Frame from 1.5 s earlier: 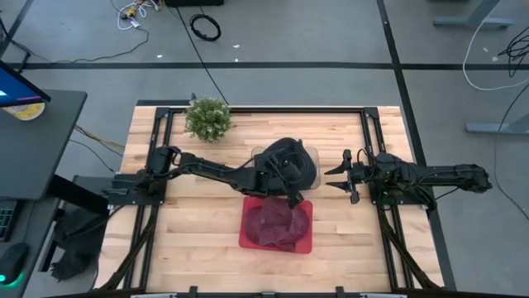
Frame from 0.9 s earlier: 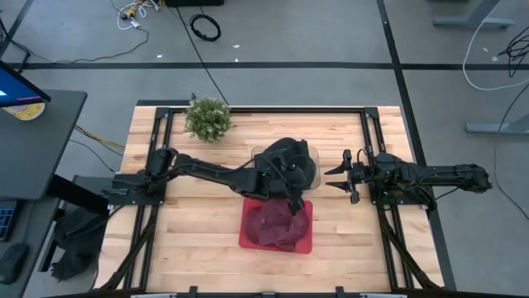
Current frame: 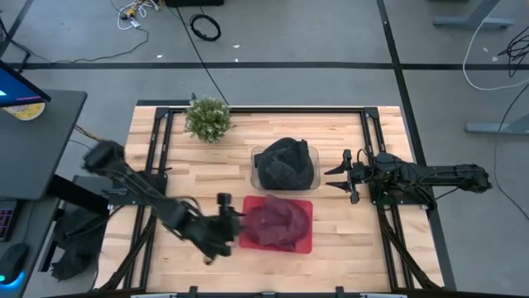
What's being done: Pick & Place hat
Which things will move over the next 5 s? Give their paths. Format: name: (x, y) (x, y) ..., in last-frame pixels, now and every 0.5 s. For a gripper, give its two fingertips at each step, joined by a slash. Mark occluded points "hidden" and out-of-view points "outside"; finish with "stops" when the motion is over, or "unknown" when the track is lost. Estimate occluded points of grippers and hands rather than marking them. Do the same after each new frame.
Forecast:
robot's left gripper: (246, 215)/(246, 225) (218, 190)/(218, 200) (207, 180)/(208, 189) (200, 174)/(201, 184) stops

